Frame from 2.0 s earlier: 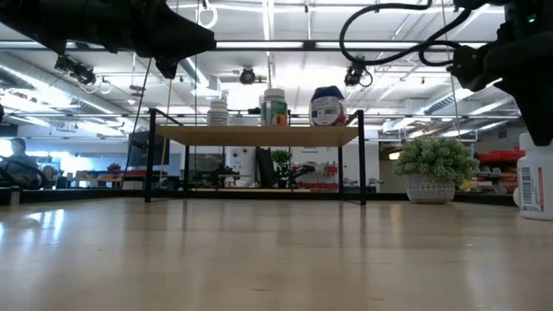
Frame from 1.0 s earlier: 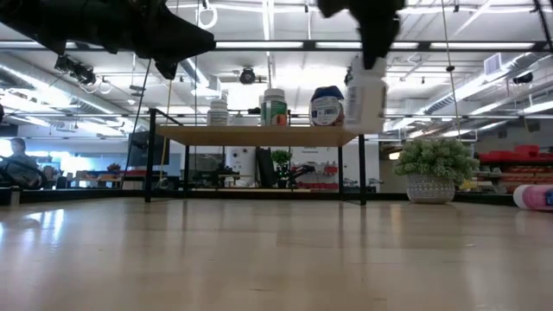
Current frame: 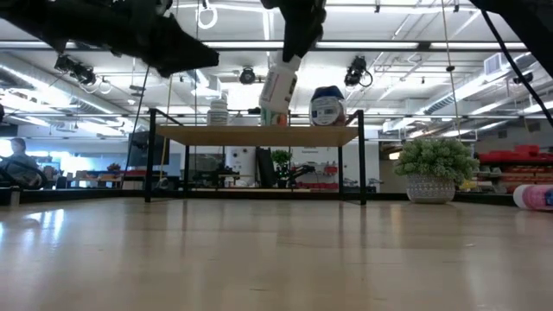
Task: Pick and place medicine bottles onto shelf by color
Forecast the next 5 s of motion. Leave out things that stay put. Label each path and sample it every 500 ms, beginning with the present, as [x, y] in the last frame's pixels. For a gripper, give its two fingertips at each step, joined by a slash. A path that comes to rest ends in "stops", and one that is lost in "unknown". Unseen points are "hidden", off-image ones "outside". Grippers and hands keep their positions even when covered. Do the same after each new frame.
white medicine bottle with barcode label: [280, 82] [269, 73] [268, 60] [268, 61] [269, 62] [270, 62] [271, 75] [273, 89] [275, 102] stops
robot's left gripper: [217, 62]/[217, 57] [245, 71]/[248, 64] [259, 85]/[266, 81] [266, 77]/[271, 71] [269, 69]/[276, 60] [270, 67]/[275, 62] [271, 66]/[277, 57] [265, 83]/[275, 76] [271, 103]/[284, 98] [268, 108]/[283, 103] [266, 110]/[285, 103]
robot's right gripper: [285, 62]/[289, 68] [276, 53]/[279, 60] [274, 37]/[277, 46] [276, 40]/[280, 49] [276, 41]/[280, 50] [274, 42]/[280, 52] [290, 16]/[298, 28] outside/[305, 4] outside/[306, 4] outside/[310, 4] outside/[310, 5]

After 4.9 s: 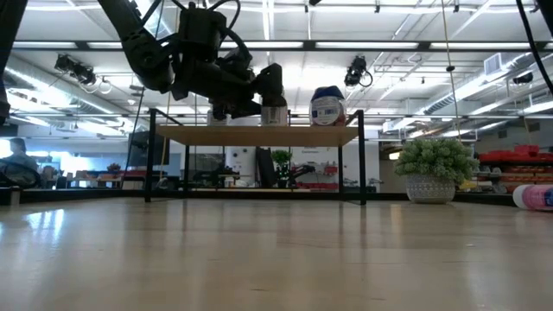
robot's left gripper: [267, 110]/[285, 103] [265, 113]/[287, 105] [262, 100]/[285, 94] [256, 97]/[278, 93] [241, 80]/[260, 74] [237, 81]/[252, 68] [227, 94]/[240, 83] [227, 92]/[240, 81] [227, 90]/[240, 80] [229, 84]/[242, 73] [229, 84]/[241, 73]
robot's right gripper: outside/[310, 5] outside/[316, 8] [321, 8]/[327, 21] [346, 69]/[350, 72] [411, 115]/[419, 113] [494, 179]/[511, 166] [511, 185]/[538, 170] [508, 184]/[540, 168] [521, 183]/[544, 167] [538, 181]/[543, 169] [532, 188]/[538, 178]

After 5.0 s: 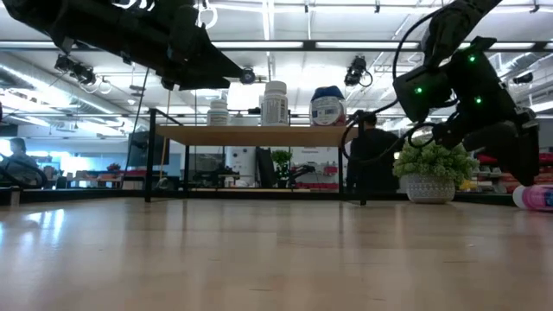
pink medicine bottle with white cap: [541, 197] [541, 197] [540, 198] [531, 198] [531, 196] [460, 137] [365, 79] [296, 25] [281, 13] [276, 25] [271, 37]
robot's left gripper: [229, 84]/[241, 73] [228, 86]/[240, 76] [228, 86]/[239, 76] [228, 87]/[239, 77] [228, 87]/[239, 78] [228, 87]/[238, 79] [257, 27]/outside [271, 1]/outside [293, 7]/outside [295, 5]/outside [287, 23]/[295, 15]
robot's right gripper: [532, 188]/[538, 178] [534, 188]/[544, 177] outside outside outside [495, 162]/[493, 157] [370, 104]/[370, 105] [288, 37]/[293, 46] [278, 23]/[283, 34] [277, 25]/[284, 37] [282, 35]/[295, 49]

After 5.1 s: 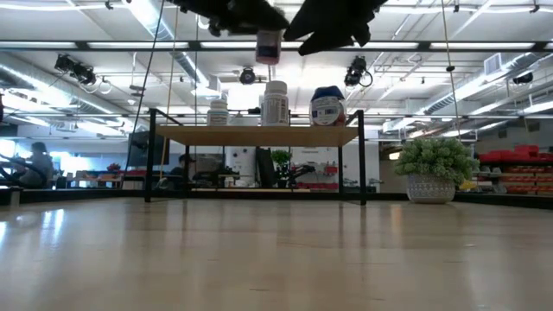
pink medicine bottle with white cap: [270, 40] [244, 78] [226, 93] [230, 105] [231, 107] [231, 107] [239, 118] [292, 171] [342, 197] [351, 200] [352, 201]
robot's left gripper: [279, 29]/[287, 24] [249, 71]/[259, 68] [228, 88]/[239, 85] [232, 100]/[243, 96] [232, 106]/[244, 102] [230, 107]/[247, 103] [224, 87]/[239, 80] [224, 83]/[236, 73] [228, 104]/[236, 94] [226, 100]/[232, 86] [225, 99]/[231, 85]
robot's right gripper: [284, 41]/[298, 54] [290, 48]/[303, 60] [290, 50]/[305, 61] [290, 50]/[305, 62] [290, 50]/[305, 62] [290, 50]/[305, 62] [318, 75]/[333, 85] [347, 68]/[361, 85] [351, 138]/[362, 143] [364, 186]/[368, 190] [365, 225]/[368, 220]

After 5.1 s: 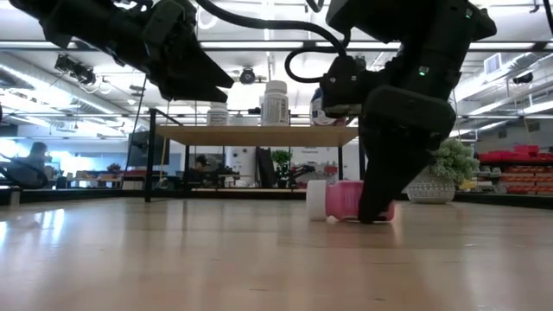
pink medicine bottle with white cap: [351, 201] [320, 153] [285, 80] [263, 48] [252, 42] [253, 36] [252, 37] [252, 40] [252, 53] [242, 65] [234, 84]
robot's left gripper: [225, 99]/[231, 85] [232, 83]/[240, 66] [240, 41]/[249, 16] [221, 37]/[226, 7] [240, 39]/[251, 14] [245, 43]/[255, 15] [248, 35]/[255, 6] [250, 30]/[255, 12] [250, 44]/[256, 30] [242, 56]/[250, 46] [236, 73]/[247, 70]
robot's right gripper: [361, 223]/[363, 219] [332, 182]/[338, 180] [276, 91]/[290, 95] [248, 57]/[262, 66] [242, 55]/[255, 64] [241, 45]/[255, 53] [241, 49]/[255, 57] [241, 50]/[256, 59] [246, 71]/[261, 79] [255, 93]/[270, 99] [264, 105]/[279, 110]

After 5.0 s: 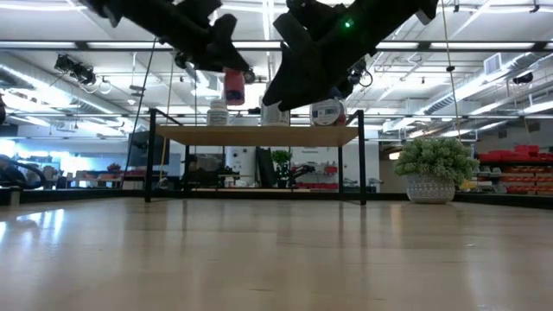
pink medicine bottle with white cap: [234, 83] [231, 97] [233, 106] stops
robot's left gripper: [236, 72]/[246, 69] [232, 84]/[243, 82] [236, 97]/[247, 95] [237, 100]/[250, 97] [236, 98]/[252, 95] [230, 70]/[249, 61] [236, 37]/[243, 13] [221, 23]/outside [214, 37]/outside [212, 37]/outside [211, 40]/[201, 4]
robot's right gripper: [264, 105]/[279, 110] [266, 107]/[280, 112] [265, 106]/[279, 111] [265, 106]/[279, 111] [265, 106]/[279, 111] [267, 109]/[282, 115] [351, 152]/[361, 164] outside outside outside outside

